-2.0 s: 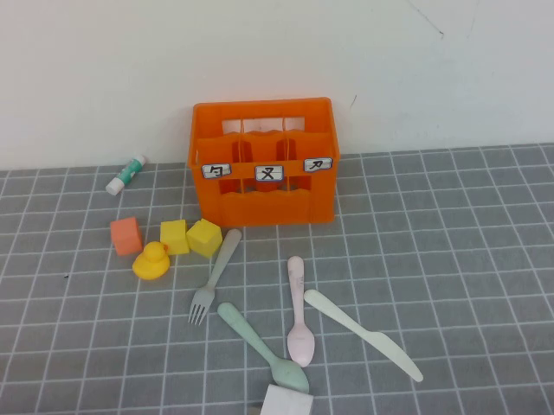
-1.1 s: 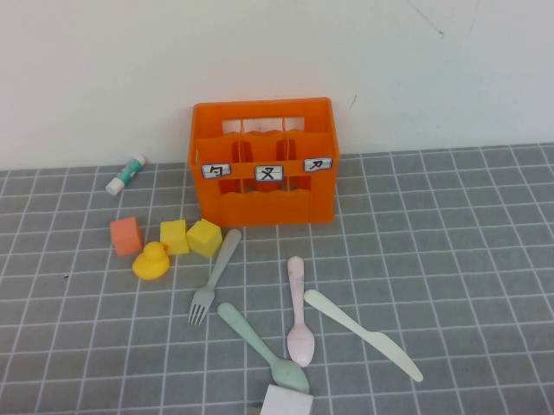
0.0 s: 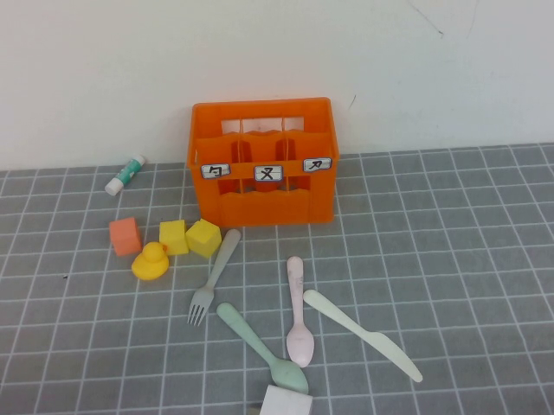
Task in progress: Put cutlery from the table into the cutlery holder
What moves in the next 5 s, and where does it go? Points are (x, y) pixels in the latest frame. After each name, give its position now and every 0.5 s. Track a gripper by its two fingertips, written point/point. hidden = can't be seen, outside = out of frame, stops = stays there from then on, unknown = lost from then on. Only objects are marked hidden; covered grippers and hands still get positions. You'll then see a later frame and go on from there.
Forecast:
grey fork: (215, 277) (215, 277) (215, 277) (215, 277) (215, 277) (215, 277) (214, 283) (212, 274) (185, 190) (178, 104) (255, 99)
robot's left gripper: outside (20, 373)/(20, 373) (96, 309)/(96, 309) (186, 267)/(209, 283) (206, 271)/(233, 287) (196, 267)/(224, 279) (212, 284)/(221, 288) (214, 283)/(221, 286) (174, 184)/(182, 185) (192, 97)/(201, 99) (254, 103)/(261, 104)

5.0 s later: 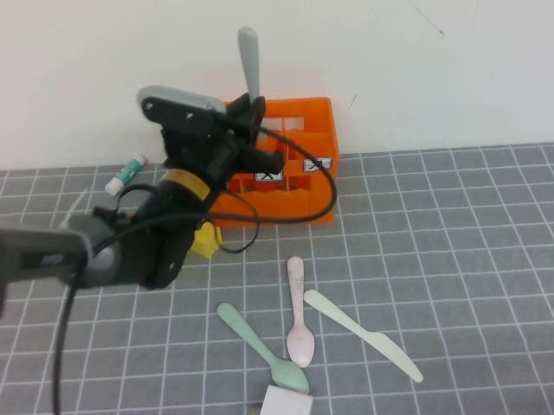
grey fork: (255, 99) (254, 122) (254, 144) (254, 167) stops
green spoon: (264, 348) (264, 348) (264, 348) (264, 348) (264, 348) (264, 348) (264, 348) (264, 348) (264, 350) (260, 364) (257, 372)
robot's left gripper: (254, 103)/(261, 104) (255, 116)/(278, 119) (227, 84)/(228, 84) (146, 269)/(146, 269) (191, 345)/(191, 345) (228, 325)/(227, 325) (255, 314)/(255, 314) (261, 322)/(257, 334) (252, 324)/(235, 357) (247, 346)/(236, 364) (240, 358)/(238, 363)

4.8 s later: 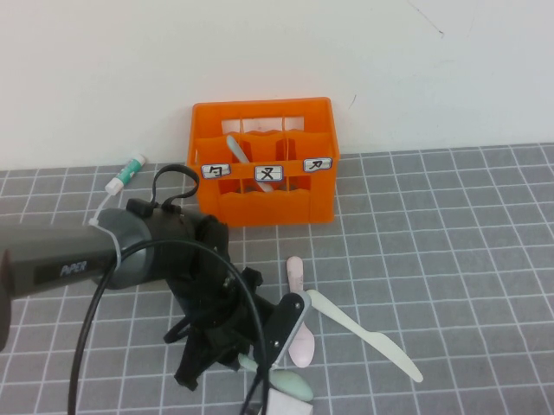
green spoon: (259, 369) (255, 377) (254, 377) (253, 368) (249, 334) (236, 202) (225, 97) (223, 100) (222, 104) (221, 108) (228, 137)
robot's left gripper: (242, 355)/(237, 364) (238, 362)/(235, 372) (243, 357)/(235, 384) (235, 369)/(232, 381) (235, 331)/(232, 342) (239, 242)/(244, 251) (206, 106)/(214, 110) (204, 119)/(212, 123) (210, 103)/(217, 108) (213, 122)/(220, 126) (212, 120)/(227, 126)

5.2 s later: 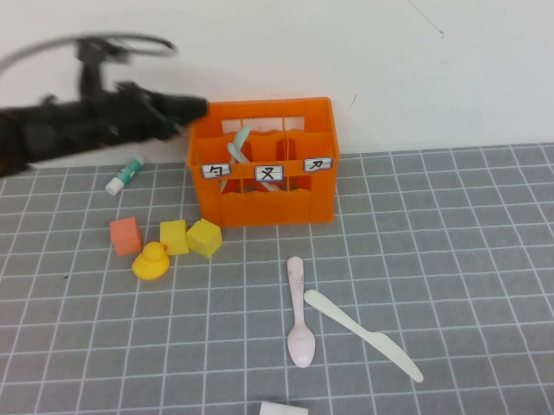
robot's left gripper: (197, 104)/(206, 106) (119, 42)/(119, 42) (113, 58)/(113, 58) outside outside outside outside outside outside outside outside

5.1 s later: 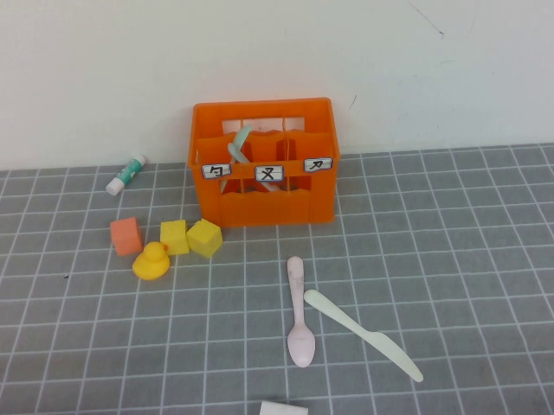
robot's right gripper: outside outside outside outside outside (547, 308)/(547, 308) (384, 287)/(384, 287) (311, 290)/(311, 290) (270, 302)/(299, 292) (267, 293)/(297, 285) (280, 295)/(306, 286)

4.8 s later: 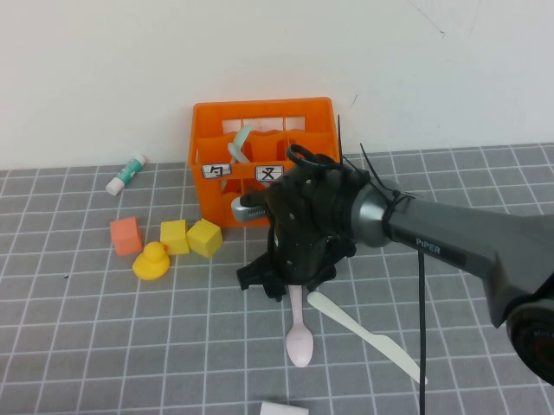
pink spoon: (298, 312) (307, 314) (278, 268) (235, 179) (199, 95) (203, 99) (211, 123) (212, 143) (213, 159) stops
robot's right gripper: (278, 295)/(306, 286) (291, 300)/(302, 295) (271, 268)/(282, 262) (219, 162)/(231, 158) (189, 74)/(202, 68) (194, 85)/(205, 80) (202, 99)/(223, 90) (293, 209)/(306, 190) (339, 310)/(348, 291) (326, 333)/(336, 316) (326, 330)/(333, 318)

